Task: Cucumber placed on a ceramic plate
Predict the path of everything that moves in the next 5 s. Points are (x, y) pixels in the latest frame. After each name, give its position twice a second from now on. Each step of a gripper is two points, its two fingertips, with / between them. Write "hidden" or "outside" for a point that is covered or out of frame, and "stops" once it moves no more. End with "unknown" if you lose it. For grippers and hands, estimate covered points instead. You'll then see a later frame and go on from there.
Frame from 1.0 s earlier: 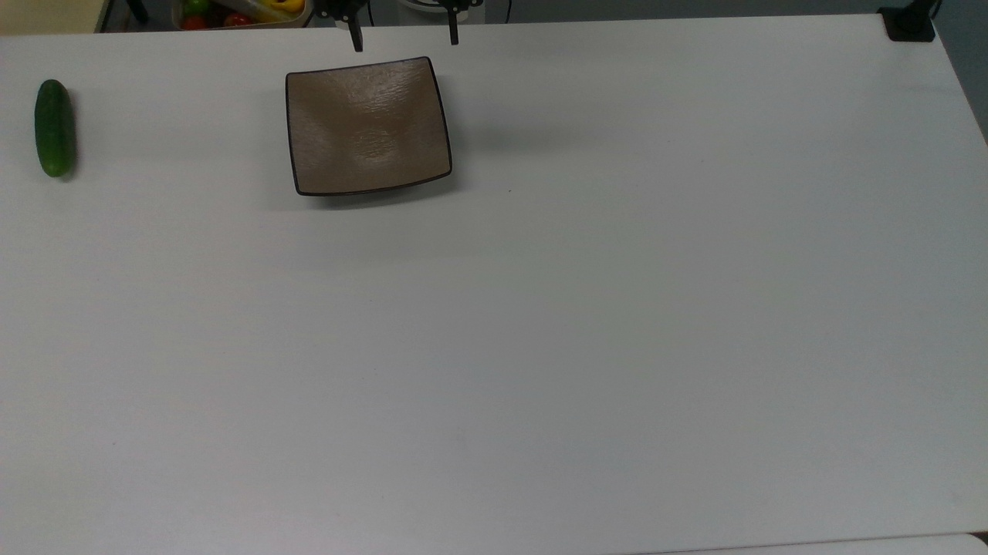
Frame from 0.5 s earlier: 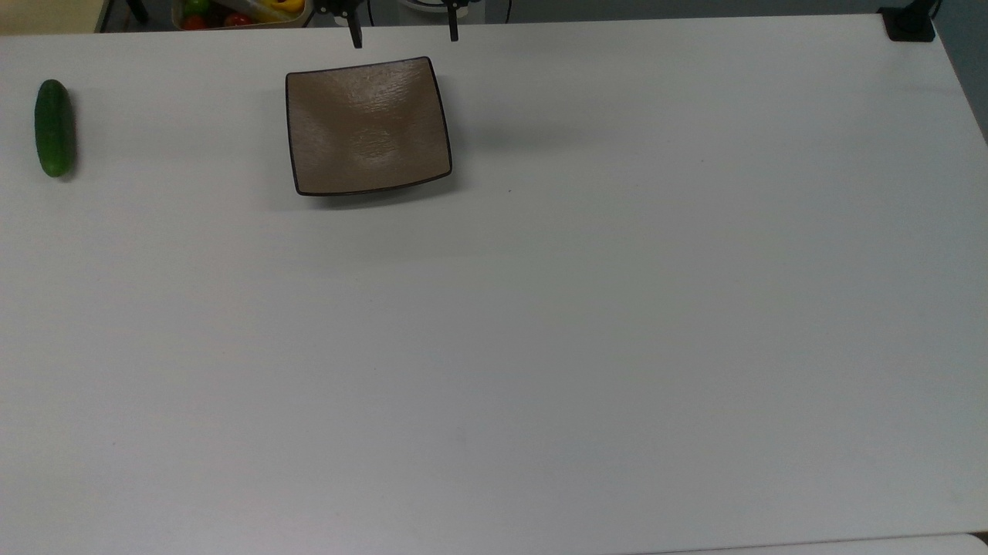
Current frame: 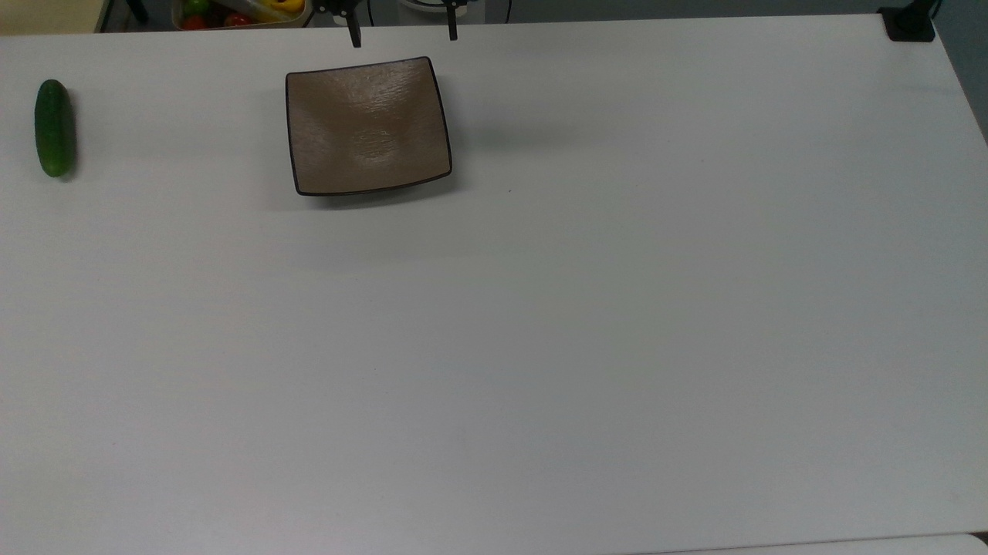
green cucumber: (54, 128) (54, 128) (54, 128) (54, 128) (54, 128) (54, 128) (54, 128) (54, 128) (54, 128) (42, 100) (82, 49)
black two-finger gripper: (357, 46)/(452, 39) (334, 41)/(426, 17) (242, 28)/(341, 8) (100, 23)/(199, 15) (39, 54)/(130, 55) (19, 91)/(103, 95) (13, 119)/(92, 122) (20, 135)/(87, 137) (32, 136)/(76, 137) (22, 108)/(65, 111) (60, 59)/(106, 64)

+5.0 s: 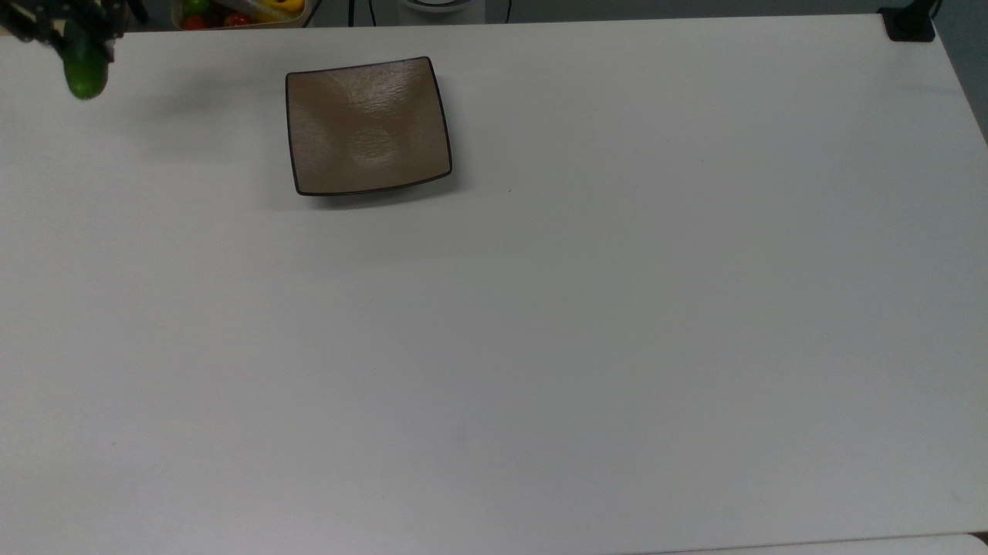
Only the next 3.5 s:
green cucumber: (85, 45) (198, 9) (306, 29) (354, 71) (363, 105) (365, 128) stops
black two-finger gripper: (63, 55)/(110, 60) (174, 20)/(224, 22) (285, 40)/(332, 39) (335, 82)/(378, 78) (344, 115)/(386, 112) (347, 138)/(386, 132) (329, 140)/(394, 130) (301, 61)/(388, 52)

